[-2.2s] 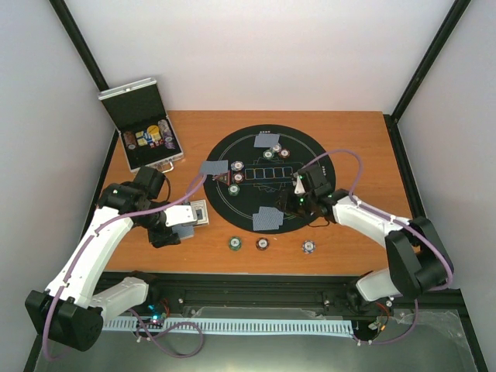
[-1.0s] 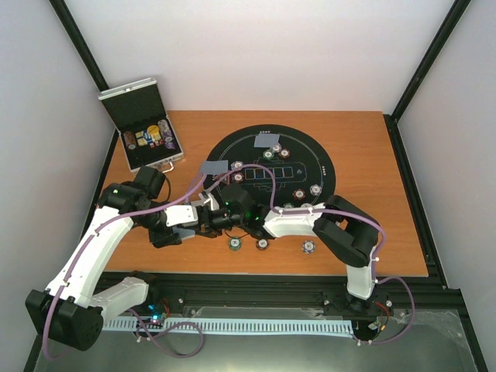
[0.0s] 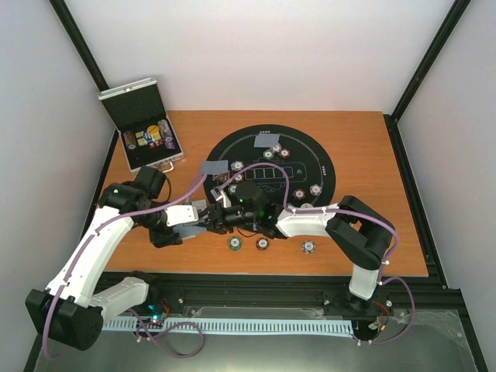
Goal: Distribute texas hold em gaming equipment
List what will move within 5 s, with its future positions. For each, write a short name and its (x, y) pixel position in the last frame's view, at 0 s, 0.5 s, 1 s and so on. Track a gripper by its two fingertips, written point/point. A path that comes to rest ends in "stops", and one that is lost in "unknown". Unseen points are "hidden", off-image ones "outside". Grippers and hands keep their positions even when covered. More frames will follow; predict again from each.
six of spades card: (194, 228) (200, 225) (210, 218) (243, 170) hidden hidden hidden (253, 179) stops
robot's right gripper: (192, 222)/(197, 226) (197, 221)/(198, 221) (212, 214)/(212, 214) (246, 161)/(247, 161) (252, 160)/(252, 160) (248, 170)/(249, 169) (250, 181)/(254, 172) (252, 169)/(273, 149) (266, 145)/(290, 147) (219, 190)/(237, 193) (192, 226)/(207, 227)

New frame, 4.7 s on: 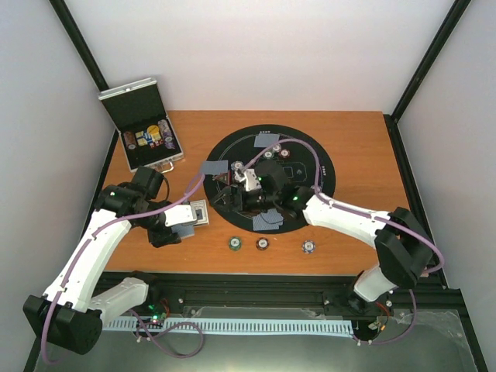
red face card: (181, 230) (181, 230) (181, 230) (181, 230) (183, 228) (183, 228) (182, 228) (181, 229) (184, 228) (192, 226) (204, 220)
robot's right gripper: (210, 204)/(228, 207) (188, 227)/(203, 229) (181, 226)/(193, 230) (173, 224)/(184, 229) (181, 222)/(189, 226) (188, 220)/(193, 223) (183, 220)/(191, 224) (170, 223)/(177, 227) (177, 225)/(182, 228) (188, 221)/(191, 223) (197, 218)/(197, 218)

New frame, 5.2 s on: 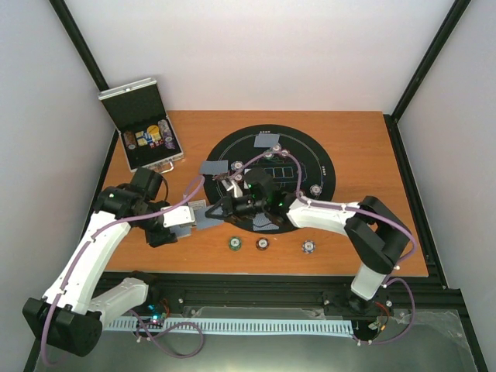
red face card: (209, 217) (241, 162) hidden hidden (263, 175) stops
red face card: (177, 230) (177, 232) (177, 232) (178, 230) (178, 229) (178, 229) (178, 229) (178, 229) (180, 228) (183, 228) (187, 226)
robot's right gripper: (206, 214)/(206, 215) (242, 161)/(243, 161) (262, 162)/(263, 161) (257, 175)/(261, 168) (251, 172)/(265, 158) (223, 191)/(243, 191) (192, 219)/(207, 224) (179, 228)/(191, 234) (164, 225)/(174, 233) (174, 225)/(180, 230) (182, 222)/(187, 225)

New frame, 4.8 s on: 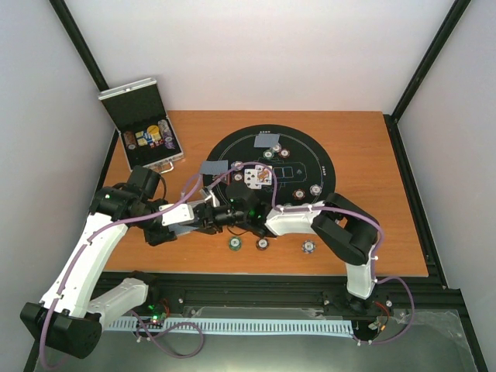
red face card: (184, 227) (192, 225) (202, 220) (224, 195) (253, 158) hidden hidden hidden (270, 177) stops
robot's right gripper: (180, 222)/(187, 226) (187, 221)/(189, 222) (194, 217)/(196, 218) (217, 202)/(218, 202) (266, 153)/(267, 153) (275, 166)/(276, 165) (271, 185)/(279, 173) (266, 178)/(286, 162) (233, 189)/(256, 189) (197, 221)/(212, 224) (184, 227)/(196, 233)

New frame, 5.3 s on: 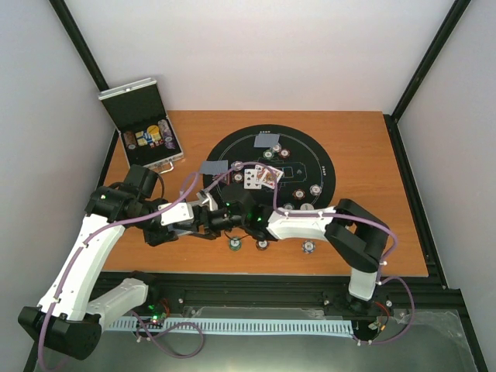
blue-backed playing card: (177, 229) (178, 229) (180, 229) (181, 229) (182, 229) (182, 229) (183, 229) (183, 230) (172, 240) (167, 246) (167, 246)
blue-backed playing card: hidden hidden hidden hidden hidden hidden hidden hidden hidden (187, 227) (197, 221)
robot's right gripper: (174, 226)/(185, 232) (172, 227)/(181, 234) (179, 225)/(188, 230) (183, 222)/(192, 227) (187, 220)/(195, 225) (179, 220)/(187, 224) (190, 219)/(196, 223) (180, 218)/(187, 222) (181, 224)/(187, 227) (189, 221)/(191, 223) (194, 220)/(195, 220)

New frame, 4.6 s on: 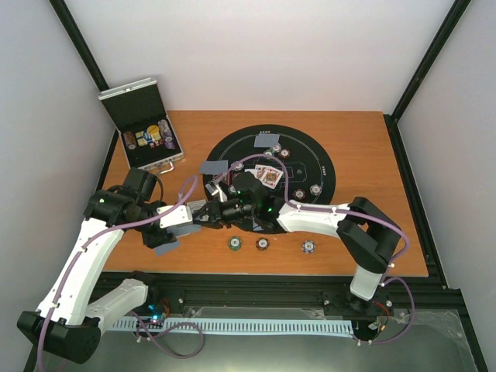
blue-backed playing card: (188, 226) (201, 218) (256, 184) (287, 168) stops
blue-backed playing card: hidden (176, 231) (176, 231) (177, 231) (177, 231) (178, 231) (178, 231) (179, 231) (182, 230) (186, 228) (189, 227)
robot's right gripper: (190, 221)/(191, 221) (199, 218)/(199, 218) (267, 175)/(267, 175) (290, 165)/(291, 166) (294, 165)/(304, 170) (263, 167)/(281, 174) (201, 218)/(215, 223) (184, 227)/(197, 233) (175, 230)/(187, 237) (185, 226)/(194, 232) (191, 223)/(194, 225)

